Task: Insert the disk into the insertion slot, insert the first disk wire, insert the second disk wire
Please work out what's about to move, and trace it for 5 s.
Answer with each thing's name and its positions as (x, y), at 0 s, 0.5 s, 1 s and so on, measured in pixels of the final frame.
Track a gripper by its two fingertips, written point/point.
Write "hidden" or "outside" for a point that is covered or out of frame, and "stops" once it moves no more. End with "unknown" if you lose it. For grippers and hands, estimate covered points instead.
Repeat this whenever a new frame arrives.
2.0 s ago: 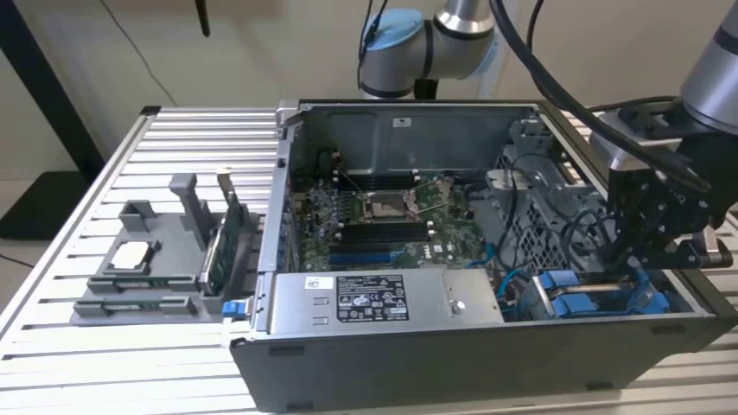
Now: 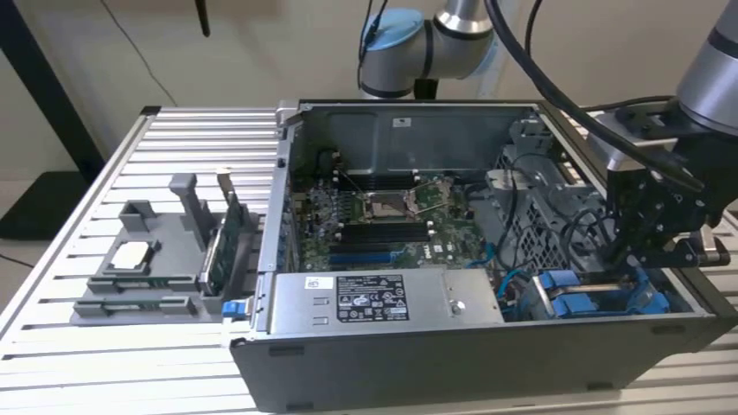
gripper: (614, 262)/(619, 269) (614, 262)/(619, 269) (613, 263)/(618, 270) (610, 265)/(615, 272) (608, 266)/(613, 273) (606, 265)/(612, 275) (606, 262)/(614, 275) (609, 258)/(617, 271) (612, 253)/(621, 266) (616, 248)/(625, 261) (619, 243)/(629, 256)

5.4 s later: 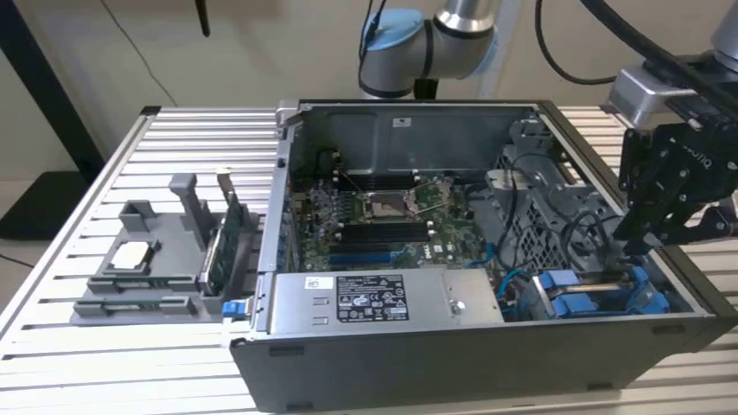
gripper: (623, 238)/(633, 251) (630, 230)/(640, 243) (643, 228)/(653, 241) (654, 224)/(664, 237) (651, 220)/(662, 233) (646, 218)/(656, 230) (639, 218)/(649, 231) (635, 220)/(645, 232) stops

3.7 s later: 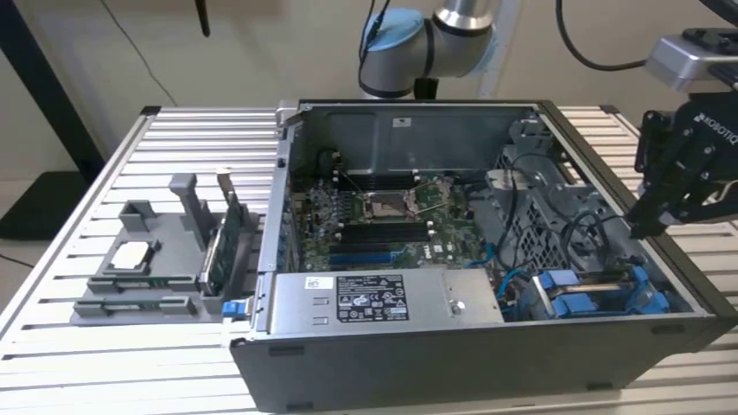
thin black disk wire with connector: (598, 227) (598, 227) (598, 227) (598, 227) (598, 227) (598, 227) (598, 226) (598, 225) (595, 222) (589, 221) (583, 220)
gripper: (636, 220)/(646, 233) (638, 221)/(648, 233) (635, 223)/(645, 235) (633, 224)/(643, 236) (636, 227)/(640, 233) (636, 227)/(640, 233) (636, 228)/(640, 232) (636, 225)/(640, 230) (631, 222)/(635, 227) (623, 220)/(627, 225) (614, 219)/(618, 224)

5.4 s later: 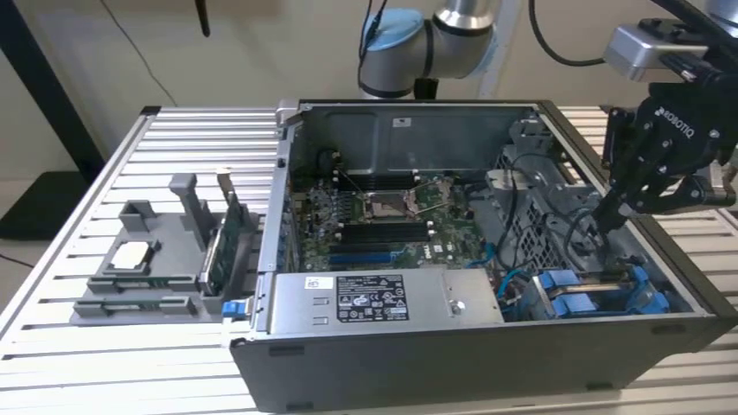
gripper: (604, 219)/(607, 224) (592, 220)/(596, 224) (585, 224)/(588, 229) (589, 231)/(593, 236) (593, 237)/(597, 242) (596, 241)/(599, 246) (597, 245)/(601, 250) stops

